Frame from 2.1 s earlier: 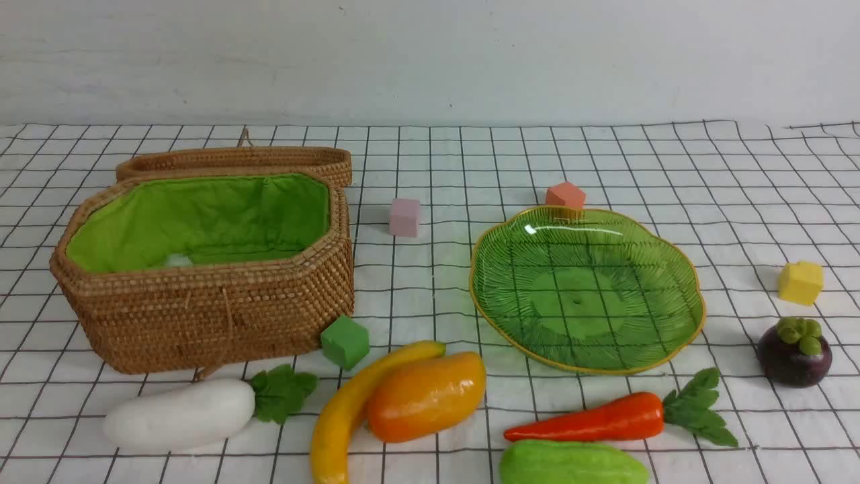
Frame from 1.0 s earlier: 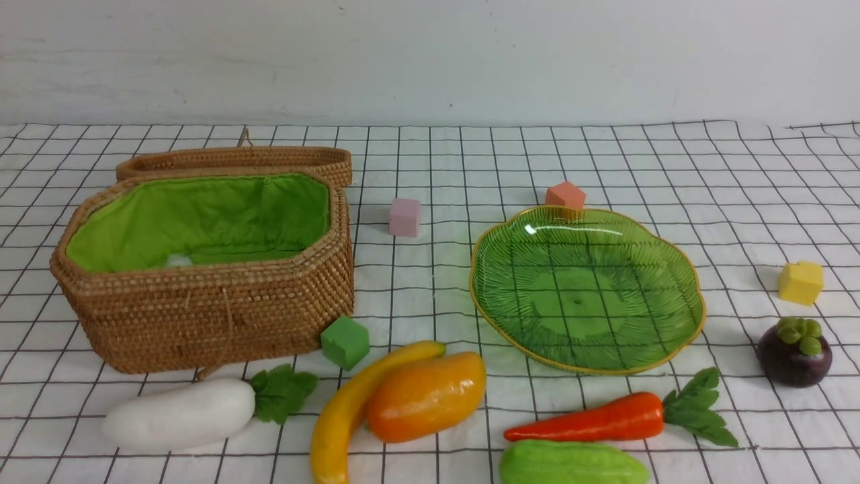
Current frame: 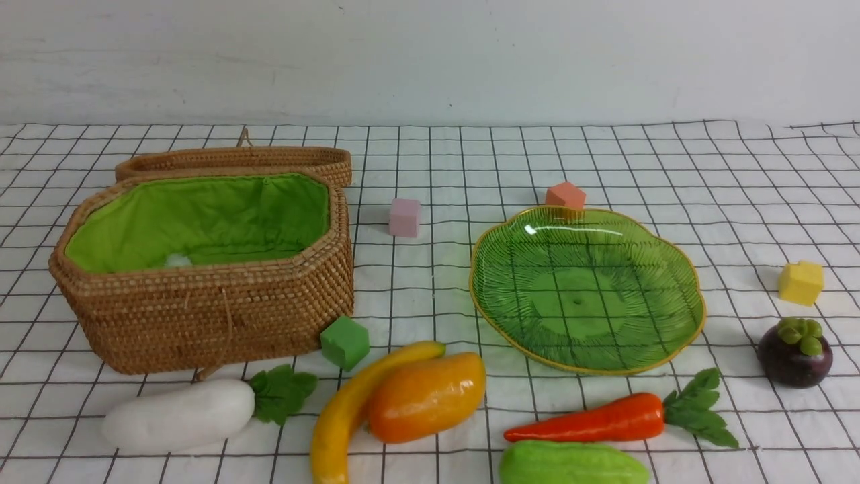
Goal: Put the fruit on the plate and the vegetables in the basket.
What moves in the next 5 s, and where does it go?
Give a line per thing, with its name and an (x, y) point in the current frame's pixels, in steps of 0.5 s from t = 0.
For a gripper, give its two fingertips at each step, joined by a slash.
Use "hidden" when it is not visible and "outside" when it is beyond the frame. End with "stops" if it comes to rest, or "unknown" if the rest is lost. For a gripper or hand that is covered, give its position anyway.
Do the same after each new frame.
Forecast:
white radish with green leaves: (202, 410) (202, 410) (202, 410) (196, 406) (170, 366) (155, 248) (189, 182) (220, 253) (223, 261) (223, 261) hidden
robot's left gripper: outside outside/(21, 168) (113, 339)/(144, 350) (161, 370)/(203, 418) (165, 412)/(195, 447) (125, 154)/(176, 191) (175, 179)/(215, 213) (118, 129)/(188, 168) (18, 77)/(94, 93) (212, 304)/(277, 306) (295, 433)/(360, 456)

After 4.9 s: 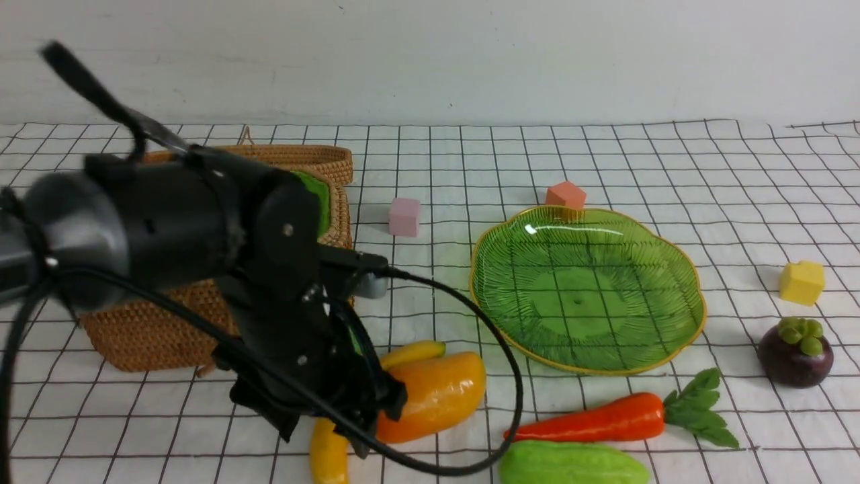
yellow banana: (357, 401) (365, 410) (372, 309) (532, 197) (576, 205) (574, 215) stops
orange mango: (426, 397) (441, 414) hidden hidden hidden hidden hidden hidden hidden hidden hidden
light green gourd: (574, 465) (574, 465) (660, 476) (668, 478) stops
robot's left gripper: (299, 421)/(365, 442) (309, 463)/(352, 482) (292, 367)/(329, 379) (483, 236)/(517, 240) (478, 264)/(545, 278) (265, 63)/(343, 70) outside outside outside outside outside

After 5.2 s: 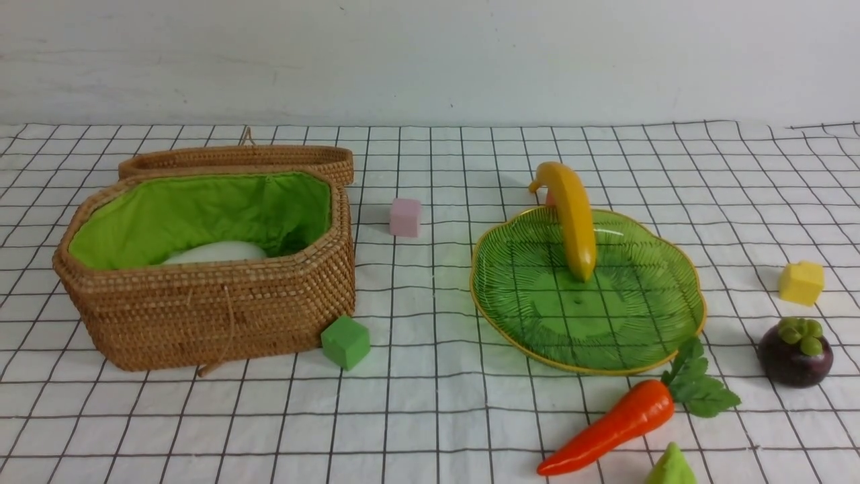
light green gourd: (669, 479) (669, 479) (669, 479) (669, 479) (669, 479) (669, 479) (669, 479) (669, 479) (671, 467) (617, 359) (345, 140)
dark purple mangosteen: (794, 354) (794, 354) (794, 354) (791, 352) (797, 318) (710, 259) (626, 261) (611, 278) stops
robot's right gripper: outside outside outside (786, 341)/(847, 357) (747, 361)/(809, 372) (671, 209)/(726, 209) (610, 265)/(666, 262) (648, 346)/(717, 349) outside (603, 372)/(648, 360) (232, 138)/(271, 126)

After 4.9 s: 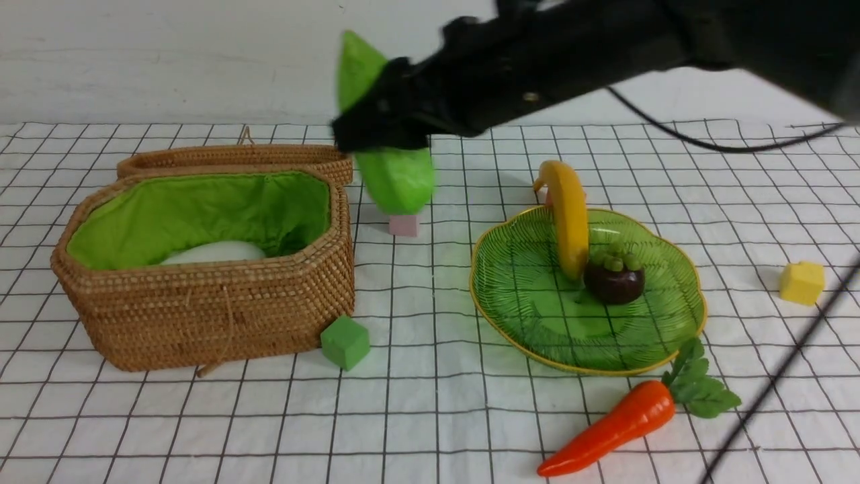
orange carrot with green leaves: (640, 413) (640, 413) (640, 413) (640, 413) (650, 422) (662, 433) (475, 283) (247, 119) (226, 232) (208, 255) (208, 255)
light green gourd: (384, 128) (236, 173) hidden hidden hidden hidden hidden hidden hidden hidden hidden
robot's right gripper: (325, 132)/(363, 122) (186, 174)/(228, 163) (295, 99)/(339, 84) (539, 93)/(577, 53) (646, 460)/(620, 401) (623, 479)/(598, 428) (511, 372)/(509, 343) (179, 57)/(204, 36) (148, 169)/(193, 117) (377, 189)/(428, 137) outside

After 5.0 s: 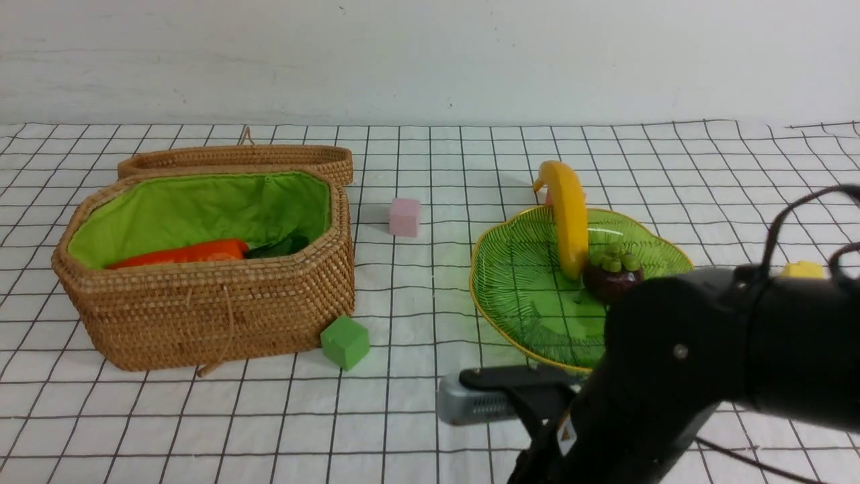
orange mango: hidden hidden (532, 249) (540, 251) (534, 278) (543, 280) (535, 279) (511, 276) stops
robot's right gripper: outside outside (493, 283)/(546, 286) (507, 282)/(555, 285) (561, 194)/(613, 190) (733, 236)/(733, 236) (815, 214)/(815, 214) outside outside outside outside

